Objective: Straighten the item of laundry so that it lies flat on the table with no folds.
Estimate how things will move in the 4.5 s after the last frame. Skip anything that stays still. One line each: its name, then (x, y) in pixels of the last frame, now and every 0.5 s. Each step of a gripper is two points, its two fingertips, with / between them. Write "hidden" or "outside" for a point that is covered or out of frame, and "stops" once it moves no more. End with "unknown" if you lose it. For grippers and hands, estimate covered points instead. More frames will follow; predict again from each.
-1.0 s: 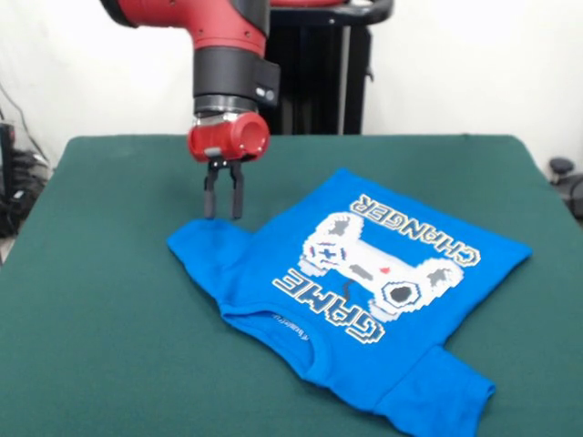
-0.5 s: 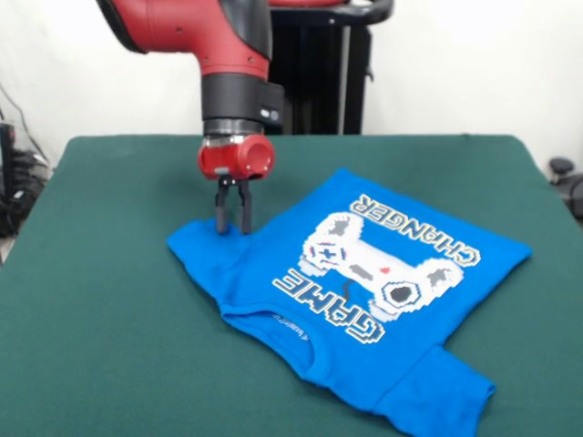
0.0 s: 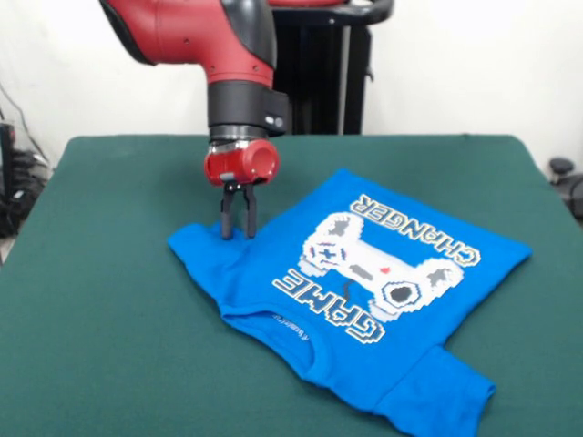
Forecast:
gripper: (246, 237)/(229, 237) (246, 236)/(229, 237) (245, 233)/(228, 234) (237, 228)/(219, 230) (234, 227)/(216, 229) (235, 227)/(217, 229) (238, 228)/(219, 227) (277, 219)/(255, 213) (294, 220)/(269, 211) (291, 252)/(261, 242)

